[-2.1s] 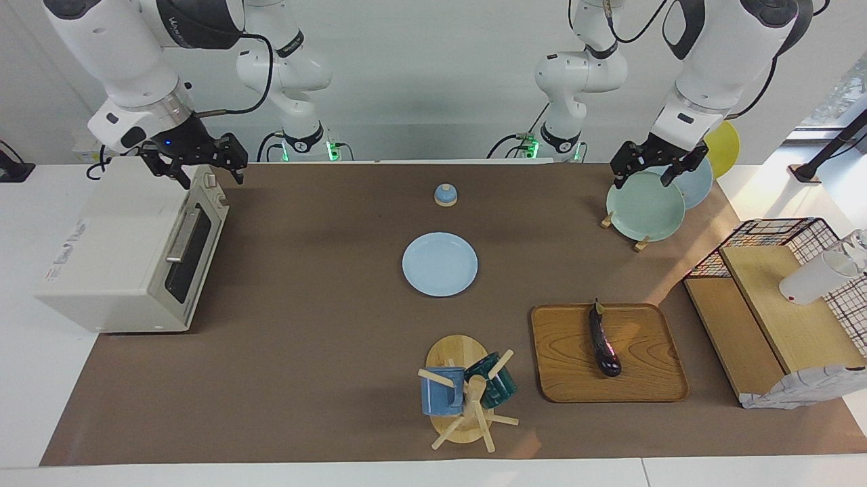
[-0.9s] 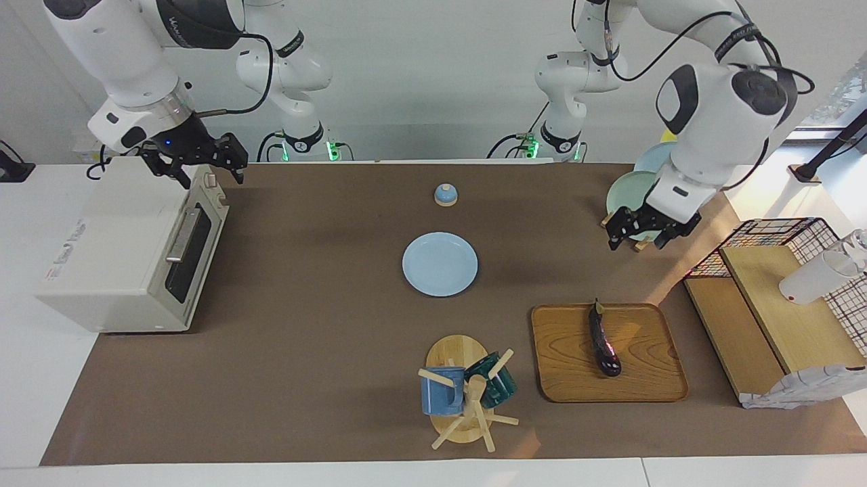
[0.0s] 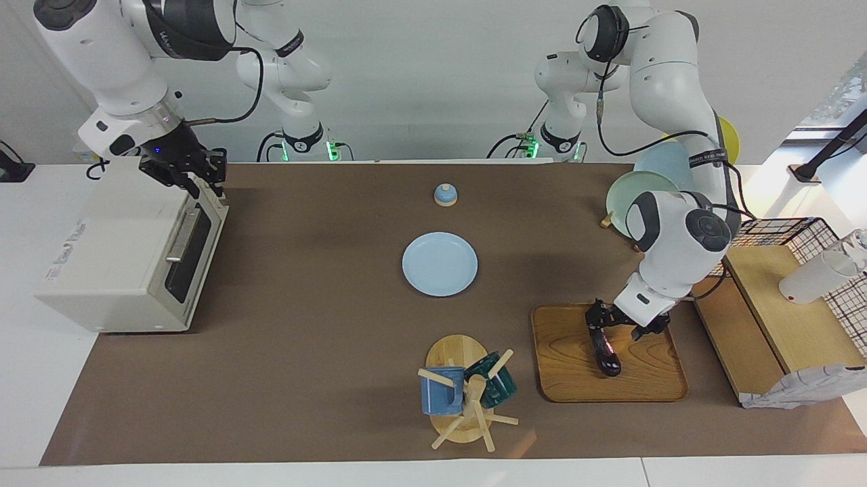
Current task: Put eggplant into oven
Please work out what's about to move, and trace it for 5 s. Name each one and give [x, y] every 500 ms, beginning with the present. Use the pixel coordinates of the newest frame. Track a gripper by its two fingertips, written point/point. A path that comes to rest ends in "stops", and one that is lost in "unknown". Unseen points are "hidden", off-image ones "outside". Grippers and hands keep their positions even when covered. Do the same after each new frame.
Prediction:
dark purple eggplant: [603, 344] [603, 344] [607, 340] [577, 309] [516, 273] [479, 264] [463, 263] [447, 263] stops
oven door with glass window: [195, 256] [195, 256] [195, 256] [199, 256] [208, 259] [218, 263] [224, 267] [230, 272] [235, 273] stops
robot's left gripper: [595, 333]/[635, 337] [581, 334]/[618, 339] [595, 338]/[607, 340] [597, 303]/[610, 305] [498, 263]/[510, 263] [441, 254]/[452, 254] [432, 260]/[443, 260] [449, 259]/[486, 259] [567, 253]/[608, 253] [613, 213]/[656, 214] [612, 192]/[656, 193]
robot's right gripper: [196, 199]/[215, 197] [190, 216]/[191, 216] [186, 230]/[186, 230] [190, 234]/[191, 234] [238, 251]/[239, 251] [264, 266]/[264, 266] [271, 269]/[271, 269] [286, 264]/[296, 264] [303, 258]/[342, 255] [423, 240]/[463, 242] [472, 260]/[508, 261]

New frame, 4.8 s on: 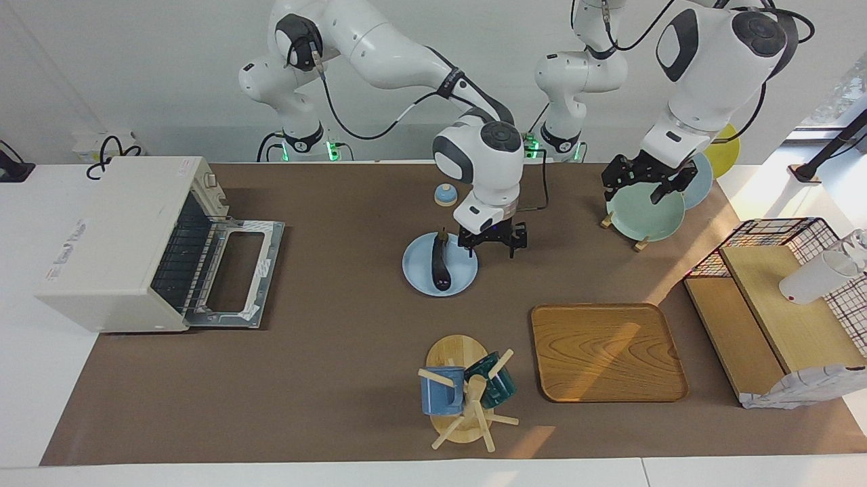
dark purple eggplant: [440, 262] [440, 262] [431, 262] [393, 262] [306, 256] [209, 249] [186, 252] [178, 252] [202, 244] [195, 248] [193, 247]
light blue plate: [440, 264] [440, 264] [431, 264] [394, 264] [314, 255] [226, 247] [204, 249] [195, 249] stops
robot's right gripper: [472, 256]/[509, 257] [469, 264]/[496, 266] [469, 263]/[474, 263] [446, 258]/[447, 258] [351, 255]/[352, 255] [265, 235]/[266, 235] [243, 242]/[244, 242] [231, 242]/[246, 240] [280, 257]/[293, 255] [287, 273]/[288, 273] [276, 271]/[277, 271]

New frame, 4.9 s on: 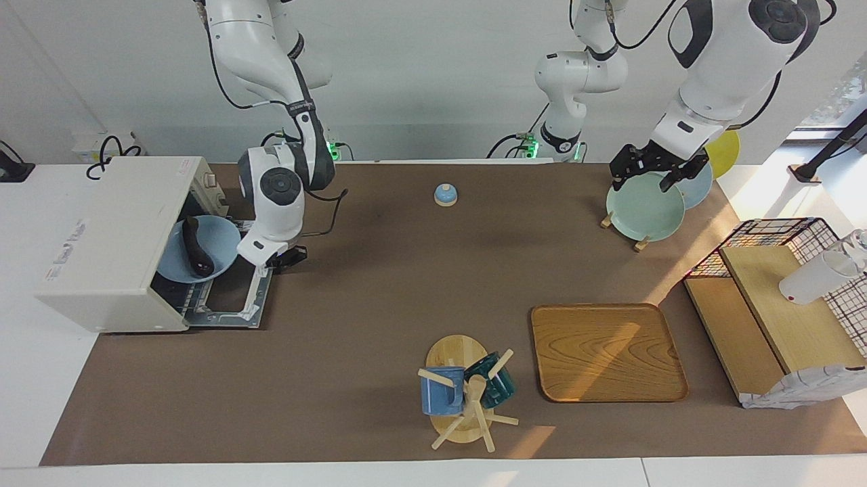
light blue plate: [198, 249] [184, 246] [174, 246] stops
oven door with glass window: [236, 273] [221, 264] [201, 258] stops
robot's right gripper: [277, 271]/[277, 271] [264, 259]/[264, 259] [199, 234]/[199, 234] [190, 212]/[206, 212] [179, 190]/[229, 188] [182, 194]/[232, 191] [183, 194]/[233, 191] [180, 195]/[228, 194] [181, 195]/[229, 194] [181, 195]/[229, 194] [189, 195]/[236, 194]

